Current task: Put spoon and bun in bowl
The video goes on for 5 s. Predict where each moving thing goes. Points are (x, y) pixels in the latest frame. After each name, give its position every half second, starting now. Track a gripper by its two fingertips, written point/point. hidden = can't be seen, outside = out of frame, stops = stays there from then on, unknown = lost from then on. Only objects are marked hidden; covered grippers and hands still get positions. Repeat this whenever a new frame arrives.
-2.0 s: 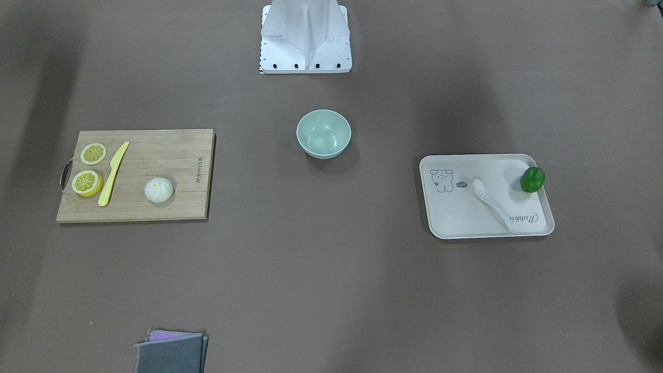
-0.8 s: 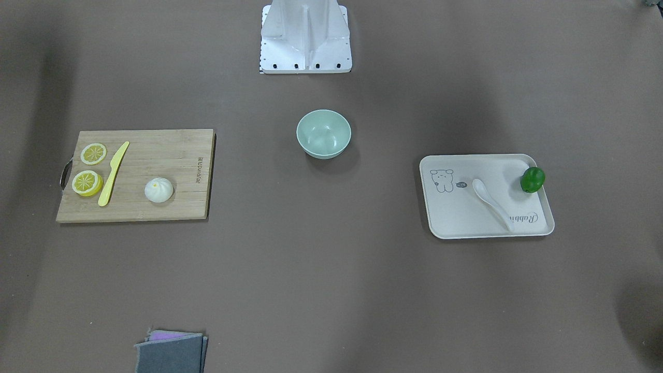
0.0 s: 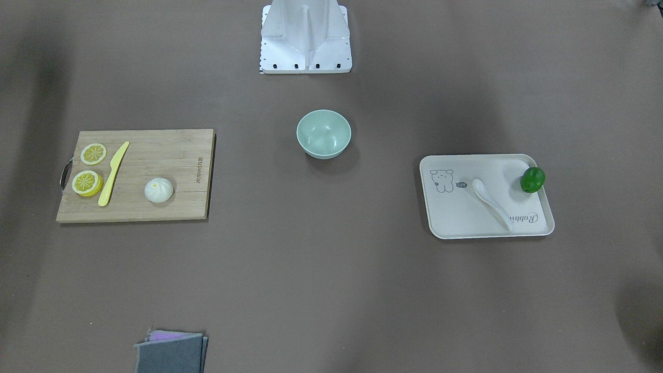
white spoon: (491, 202) (491, 202) (491, 202) (491, 202) (491, 202) (483, 197) (467, 188) (451, 178) (405, 156) (356, 141) (346, 143)
robot's left gripper: outside (649, 168)/(606, 163) (581, 183)/(546, 184) (541, 201)/(511, 207) (516, 207)/(491, 214) (509, 212)/(488, 218) (497, 216)/(494, 217) (479, 206)/(477, 207) (409, 173)/(407, 173) (349, 149)/(347, 149) (337, 142)/(335, 142)
robot's right gripper: outside outside (39, 142)/outside (80, 153)/(37, 148) stops

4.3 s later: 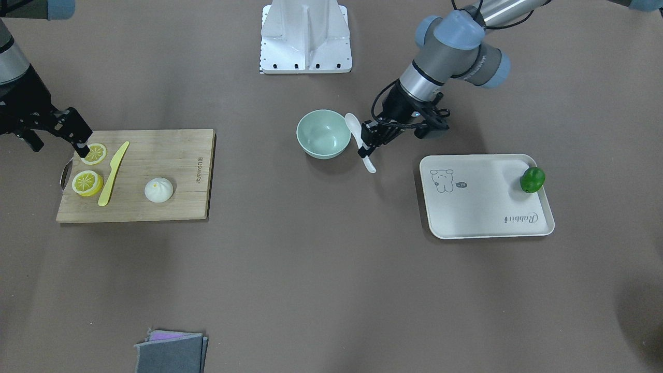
white spoon: (359, 141) (349, 142) (339, 144) (329, 145) stops
white steamed bun: (159, 190) (159, 190) (159, 190) (159, 190) (159, 190) (159, 190) (159, 190) (159, 190) (159, 190) (167, 188) (189, 180)
robot's left gripper: (363, 156)/(362, 156) (338, 143)/(336, 143) (340, 139)/(330, 139) (371, 137)/(342, 135) (472, 154)/(437, 149) (556, 156)/(518, 148) (562, 155)/(524, 147) stops
robot's right gripper: (85, 154)/(42, 149) (85, 154)/(42, 149) (85, 154)/(42, 149) (91, 153)/(47, 149) (125, 154)/(82, 152) (155, 160)/(115, 158) (166, 181)/(138, 179) (169, 186)/(143, 184) (170, 187)/(147, 185) (166, 187)/(154, 186) (188, 179)/(183, 178)

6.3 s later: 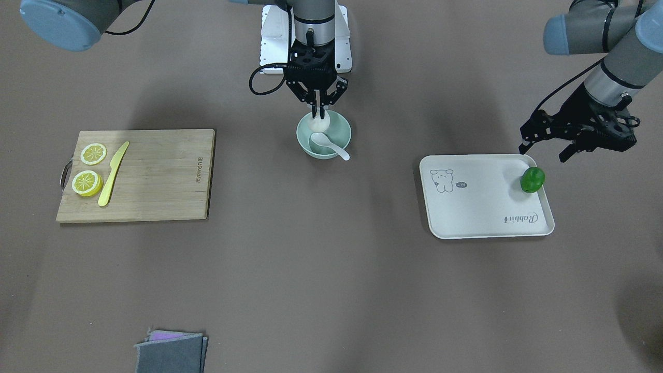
robot's left gripper: (559, 159)/(522, 152) (559, 160)/(522, 152) (569, 161)/(531, 156) (602, 155)/(561, 151) outside/(626, 120) outside/(656, 100) stops
robot's right gripper: (321, 117)/(315, 116) (341, 111)/(312, 110) (303, 134)/(262, 132) (213, 168)/(166, 168) (52, 173)/outside outside outside outside outside stops

